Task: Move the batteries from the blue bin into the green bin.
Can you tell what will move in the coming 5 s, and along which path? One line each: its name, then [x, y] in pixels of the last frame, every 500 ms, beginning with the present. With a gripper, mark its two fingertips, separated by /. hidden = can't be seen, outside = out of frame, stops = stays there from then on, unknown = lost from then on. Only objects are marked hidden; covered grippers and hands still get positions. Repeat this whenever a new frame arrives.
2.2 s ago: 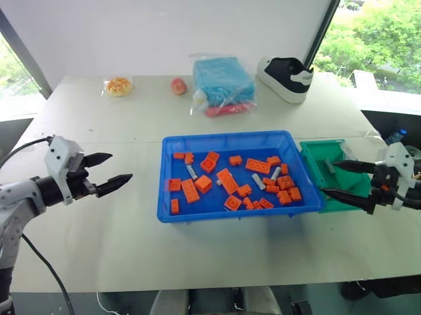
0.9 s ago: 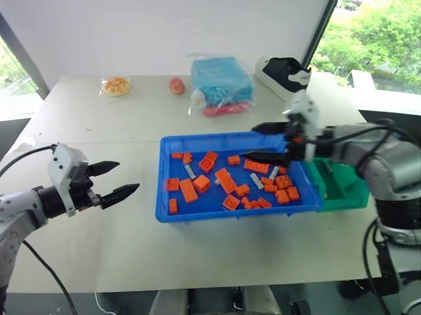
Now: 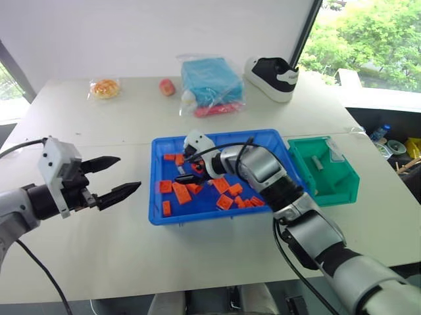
grey battery: [182, 173] [182, 173] [185, 175] [186, 177] [186, 176] [201, 160] [252, 134] [322, 159] hidden hidden hidden
orange cube brick: [195, 184] [195, 184] [198, 182] [199, 184] [202, 187] [209, 190] stops
left gripper: [120, 159]/[141, 182] [123, 160]/[144, 184] [133, 160]/[151, 185] [144, 162]/[159, 188] [146, 164]/[160, 190] [152, 163]/[165, 190] [162, 159]/[173, 187] [166, 150]/[175, 178] [161, 155]/[171, 183] [155, 161]/[166, 189] [151, 160]/[163, 188]
right gripper: [180, 159]/[174, 179] [177, 164]/[173, 178] [183, 168]/[186, 174] [189, 169]/[193, 176] [188, 171]/[189, 179] [204, 159]/[204, 166] [251, 134]/[250, 138] [323, 151]/[325, 156] [298, 152]/[293, 161] [275, 152]/[261, 166] [260, 166]/[249, 179]

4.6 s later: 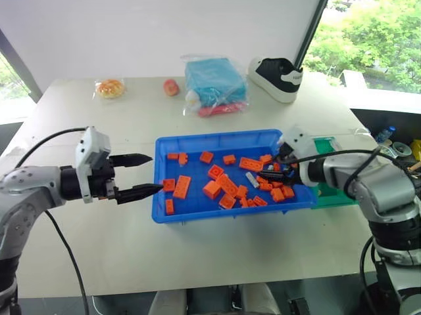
grey battery: hidden hidden hidden hidden [221, 180] [221, 180] [221, 180] [218, 179] [217, 179] [215, 181] [250, 155]
long orange brick: [226, 186] [226, 186] [226, 186] [226, 186] [228, 182] [207, 176] [181, 171] [177, 171] [177, 171] [178, 171] [182, 170]
square orange brick: [215, 173] [215, 173] [215, 173] [215, 173] [215, 173] [214, 173] [214, 173] [211, 173] [210, 173] [211, 165] [216, 159]
left gripper: [153, 158]/[164, 186] [151, 160]/[163, 188] [149, 161]/[163, 188] [148, 156]/[162, 184] [147, 151]/[162, 179] [148, 148]/[163, 175] [148, 144]/[164, 171] [153, 145]/[168, 174] [157, 146]/[171, 174] [158, 143]/[172, 172] [160, 146]/[175, 174]
right gripper: [268, 161]/[257, 173] [259, 167]/[247, 181] [249, 168]/[236, 181] [236, 171]/[223, 186] [229, 176]/[222, 186] [211, 171]/[206, 178] [190, 163]/[186, 169] [223, 171]/[218, 175] [225, 184]/[220, 188] [223, 183]/[220, 188] [256, 156]/[254, 161]

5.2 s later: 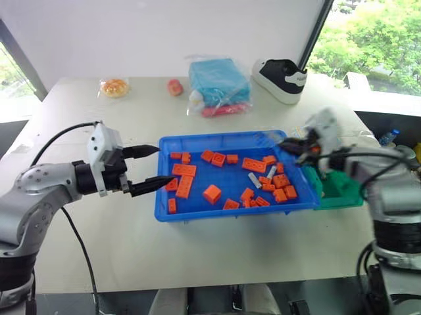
grey battery: [274, 138] [323, 176] hidden hidden hidden [318, 175] [321, 176] [321, 176] [315, 175] stops
grey battery: [255, 180] [254, 180] [257, 181] [256, 181] [250, 164] [299, 176] [323, 182] [322, 182] [316, 180] stops
left gripper: [160, 149]/[176, 177] [162, 142]/[175, 171] [163, 142]/[177, 171] [166, 144]/[180, 172] [173, 143]/[185, 172] [182, 144]/[193, 173] [187, 144]/[197, 173] [180, 145]/[193, 175] [176, 144]/[190, 173] stops
right gripper: [279, 141]/[277, 146] [336, 165]/[330, 169] [268, 166]/[261, 171] [253, 175]/[243, 184] [249, 161]/[246, 165] [292, 154]/[288, 157] [280, 148]/[275, 152] [282, 165]/[281, 175] [270, 165]/[275, 175] [267, 166]/[272, 175] [263, 167]/[268, 176]

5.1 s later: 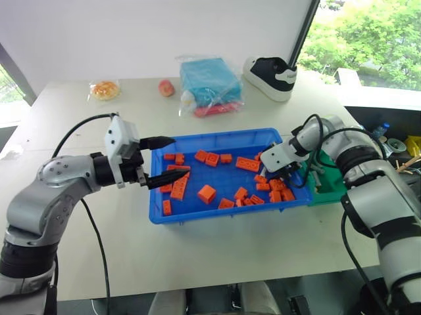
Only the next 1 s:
grey battery: [264, 171] [260, 167] [254, 163]
right gripper: [262, 167]/[268, 177] [259, 164]/[262, 172] [255, 160]/[256, 166]

